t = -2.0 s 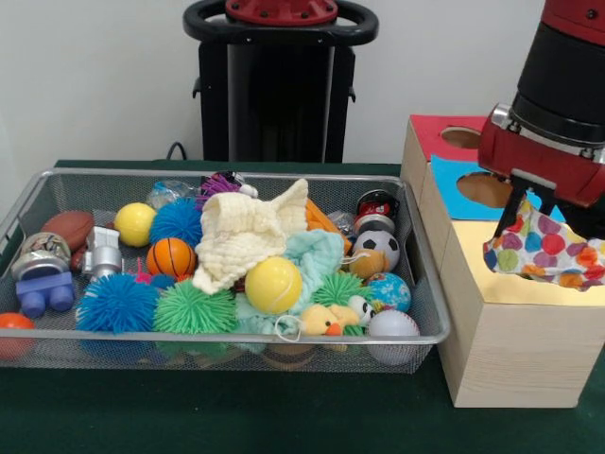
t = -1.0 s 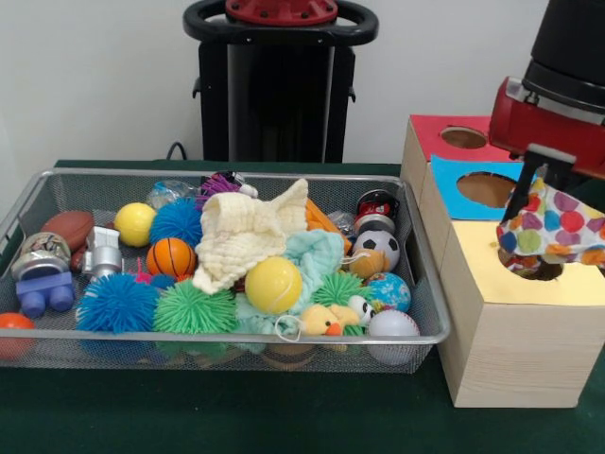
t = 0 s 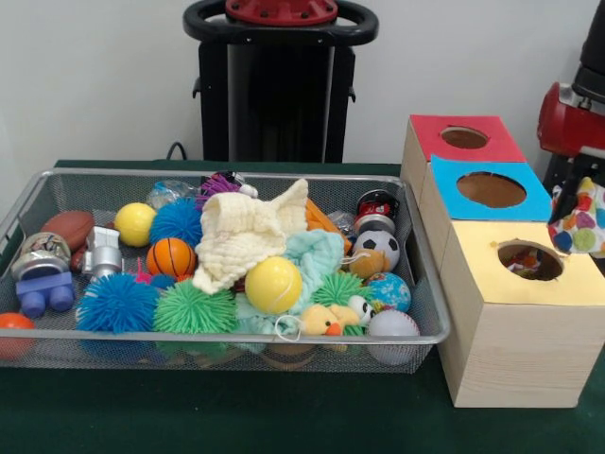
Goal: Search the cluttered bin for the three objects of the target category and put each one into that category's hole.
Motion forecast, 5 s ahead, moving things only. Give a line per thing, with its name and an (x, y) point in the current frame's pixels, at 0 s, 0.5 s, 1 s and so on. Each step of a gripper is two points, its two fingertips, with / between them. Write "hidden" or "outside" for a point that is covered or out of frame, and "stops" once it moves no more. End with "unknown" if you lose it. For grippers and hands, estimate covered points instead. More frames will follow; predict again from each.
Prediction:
polka-dot cloth: (596, 221) (598, 223) (590, 224) (555, 227) (513, 225) (512, 234) (562, 251) (558, 254) (559, 254) (558, 255) (554, 256)
gripper: (564, 230)/(561, 230) (570, 232)/(566, 231) (562, 233)/(559, 232) (512, 232)/(509, 231) (468, 228)/(466, 227) (473, 241)/(471, 241) (520, 258)/(518, 258) (524, 265)/(522, 264) (526, 265)/(524, 265) (525, 266)/(523, 266) (519, 281)/(517, 281)

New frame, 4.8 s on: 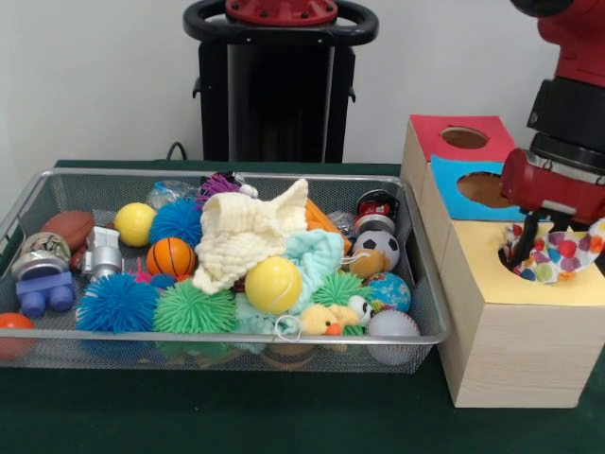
polka-dot cloth: (555, 255) (552, 259) (549, 261) (546, 263) (544, 266) (544, 269) (545, 270) stops
gripper: (521, 277)/(519, 277) (509, 295)/(507, 294) (504, 300)/(502, 300) (494, 304)/(492, 303) (494, 295)/(493, 294) (498, 290)/(497, 289) (500, 293)/(499, 292) (499, 304)/(497, 304) (496, 308)/(495, 308) (495, 309)/(493, 308) (505, 311)/(487, 305)

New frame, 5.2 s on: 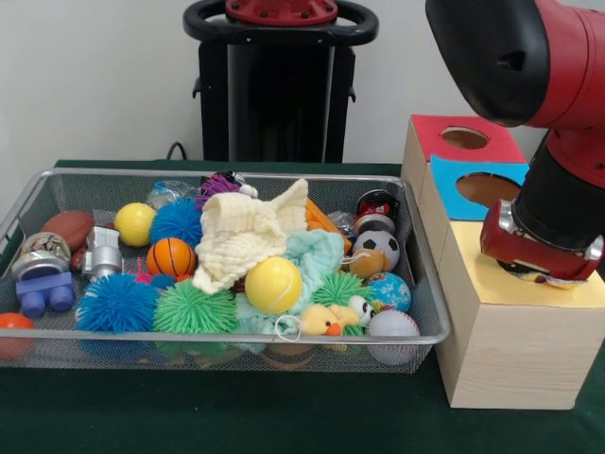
gripper: (505, 311)/(487, 305) (505, 310)/(486, 304) (495, 302)/(494, 302) (495, 298)/(495, 298) (498, 287)/(498, 287) (500, 276)/(500, 276) (500, 276)/(500, 276) (536, 277)/(505, 267) (535, 277)/(504, 267) (534, 277)/(503, 266) (518, 259)/(518, 259)

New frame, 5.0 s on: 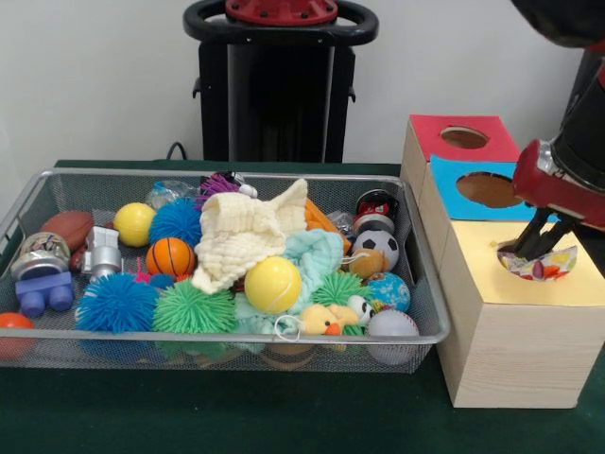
gripper: (519, 258)/(519, 258) (538, 241)/(538, 241) (547, 238)/(547, 238) (573, 257)/(573, 257) (587, 276)/(587, 276) (539, 280)/(539, 280) (497, 282)/(497, 282) (493, 280)/(493, 280) (497, 279)/(497, 279) (526, 279)/(526, 279) (543, 281)/(543, 281)

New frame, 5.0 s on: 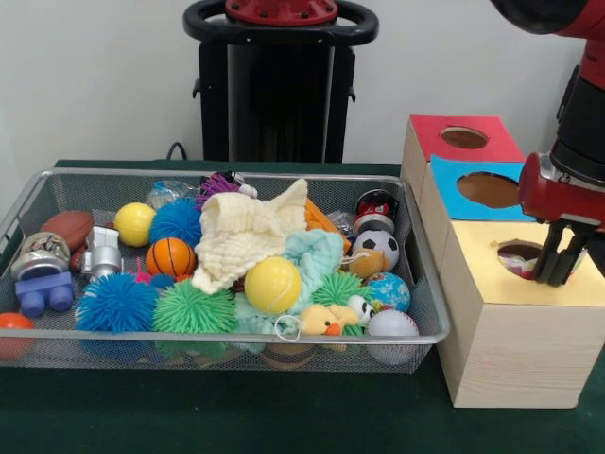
polka-dot cloth: (538, 267) (536, 268) (534, 268) (531, 274) (529, 279) hidden (537, 281) stops
gripper: (543, 281)/(543, 281) (540, 281)/(540, 281) (530, 275)/(530, 275) (496, 271)/(496, 271) (499, 296)/(499, 296) (510, 313)/(510, 313) (507, 302)/(507, 302) (514, 261)/(514, 261) (540, 257)/(540, 257) (573, 235)/(573, 235) outside

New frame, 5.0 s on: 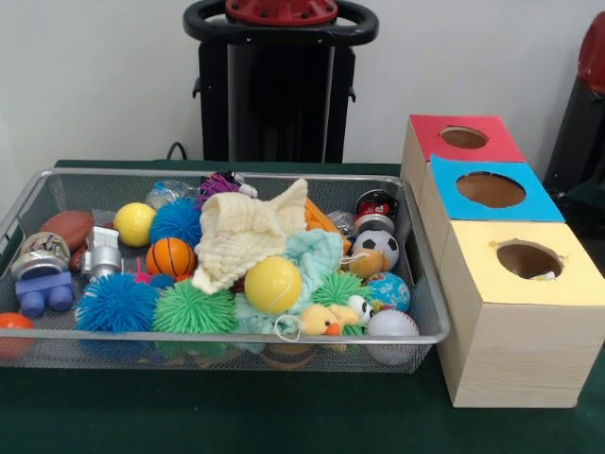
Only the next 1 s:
gripper: (603, 190)/(603, 190) (578, 152)/(578, 152) (537, 137)/(537, 137)

